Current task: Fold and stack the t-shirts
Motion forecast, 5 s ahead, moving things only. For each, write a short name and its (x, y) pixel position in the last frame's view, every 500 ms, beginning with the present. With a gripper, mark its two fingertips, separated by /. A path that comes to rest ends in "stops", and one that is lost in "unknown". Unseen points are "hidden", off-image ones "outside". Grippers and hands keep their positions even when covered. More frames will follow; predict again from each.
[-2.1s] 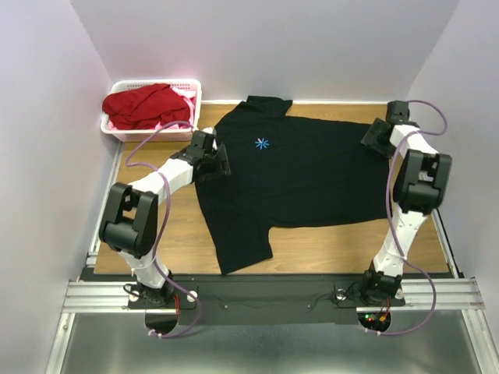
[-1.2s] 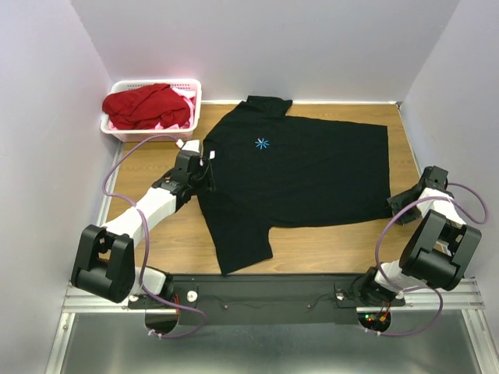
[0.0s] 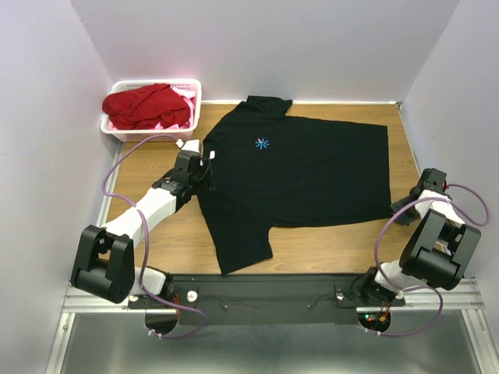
left gripper: (214, 190)/(200, 193) (214, 190)/(200, 193) (214, 190)/(200, 194) (214, 190)/(200, 194) (213, 191)/(200, 195) (211, 196)/(197, 199) (205, 201)/(191, 206) (206, 206)/(192, 211) (207, 208)/(195, 213) (205, 207)/(200, 212) (203, 201)/(199, 205)
right gripper: (391, 206)/(396, 220) (391, 206)/(397, 219) (391, 204)/(396, 217) (389, 206)/(395, 219) (392, 207)/(396, 218) (392, 209)/(397, 220) (390, 213)/(394, 223) (391, 214)/(394, 223) (391, 216)/(394, 225) (391, 218)/(394, 226) (391, 222)/(392, 230)

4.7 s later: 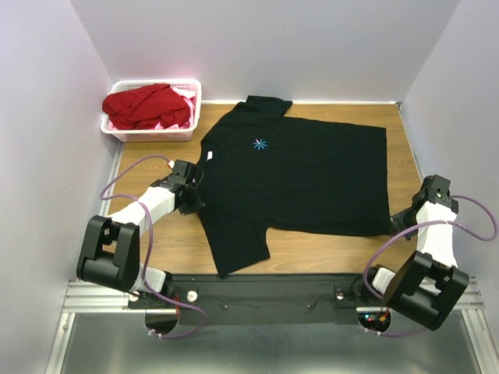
black t-shirt with blue star: (288, 181) (288, 182) (285, 179) (287, 168) (286, 164) (286, 161) stops
left gripper: (204, 205)/(200, 210) (203, 199)/(198, 203) (200, 196)/(196, 200) (202, 170)/(198, 175) (205, 161)/(202, 165) (208, 154)/(205, 157) stops
right gripper: (391, 219)/(393, 227) (391, 224)/(392, 232) (393, 222)/(394, 228) (395, 217)/(395, 224) (394, 209)/(394, 215) (393, 202)/(393, 208) (390, 202)/(390, 206) (388, 199)/(389, 204) (388, 194)/(388, 198) (385, 192)/(386, 197) (384, 189)/(385, 194)

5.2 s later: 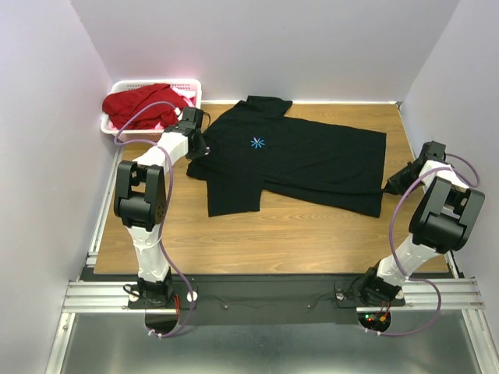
left gripper: (207, 152)/(203, 156) (209, 152)/(196, 157) (205, 151)/(193, 157) (223, 202)/(205, 205) (225, 203)/(207, 207) (222, 201)/(216, 204) (232, 148)/(228, 150) (235, 139)/(230, 142) (241, 129)/(236, 131) (245, 125)/(240, 127) (248, 125)/(243, 128)
right gripper: (384, 187)/(385, 192) (377, 176)/(385, 193) (313, 140)/(314, 164) (252, 174)/(265, 196) (245, 183)/(260, 205) (256, 198)/(261, 206) (253, 182)/(258, 187) (266, 166)/(270, 169) (271, 153)/(275, 156) (274, 150)/(278, 153) (276, 149)/(280, 152)

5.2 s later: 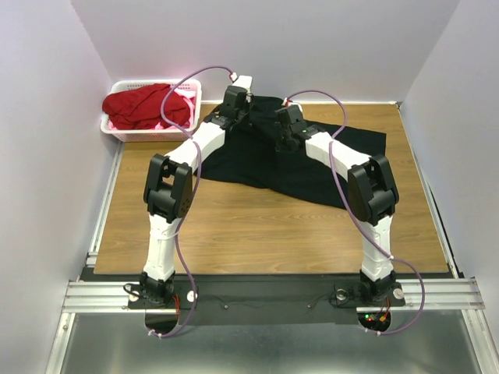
black t-shirt with blue star: (290, 154) (290, 154) (290, 154) (290, 154) (290, 154) (290, 154) (285, 157) (275, 167) (269, 177) stops
left gripper: (249, 125)/(244, 128) (232, 133)/(218, 139) (203, 152)/(191, 160) (205, 167)/(193, 174) (204, 166)/(195, 173) (202, 167)/(196, 172) (195, 172)/(190, 177) (184, 191)/(177, 198) (182, 200)/(170, 210) (193, 188)/(176, 196) (195, 179)/(179, 189)
right gripper: (276, 149)/(281, 152) (307, 156)/(323, 162) (358, 177)/(374, 191) (372, 197)/(385, 217) (372, 200)/(382, 217) (373, 203)/(380, 215) (377, 204)/(380, 212) (377, 208)/(382, 217) (370, 207)/(379, 218) (355, 188)/(372, 198) (326, 169)/(338, 185)

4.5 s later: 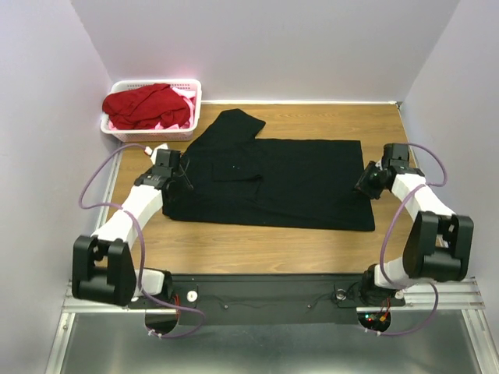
left gripper: (193, 188)/(176, 196) (195, 179)/(179, 189) (197, 171)/(182, 181) (210, 167)/(194, 176) (216, 178)/(198, 187) (215, 187)/(196, 197) (215, 188)/(196, 198) (213, 188)/(193, 198) (209, 191)/(190, 200) (207, 201)/(188, 211) (206, 207)/(187, 216)
right gripper: (356, 188)/(372, 198) (326, 169)/(338, 185) (297, 150)/(304, 172) (258, 155)/(270, 178) (234, 165)/(252, 186) (230, 159)/(248, 181) (249, 143)/(261, 165) (289, 157)/(305, 169) (320, 185)/(344, 184) (306, 192)/(328, 184) (291, 197)/(309, 187)

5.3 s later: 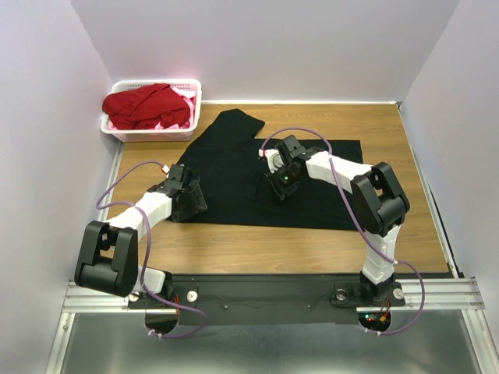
left gripper: (206, 208)/(186, 217) (206, 208)/(186, 217) (205, 208)/(186, 217) (204, 207)/(185, 216) (203, 204)/(183, 213) (202, 205)/(183, 213) (201, 205)/(182, 213) (200, 206)/(181, 214) (199, 206)/(180, 215) (197, 204)/(179, 214) (196, 202)/(178, 212)
right gripper: (281, 199)/(297, 189) (282, 195)/(294, 188) (284, 191)/(298, 182) (304, 189)/(323, 183) (351, 185)/(373, 192) (359, 186)/(375, 194) (360, 190)/(373, 196) (362, 189)/(374, 196) (364, 188)/(374, 195) (361, 182)/(376, 193) (357, 177)/(377, 190)

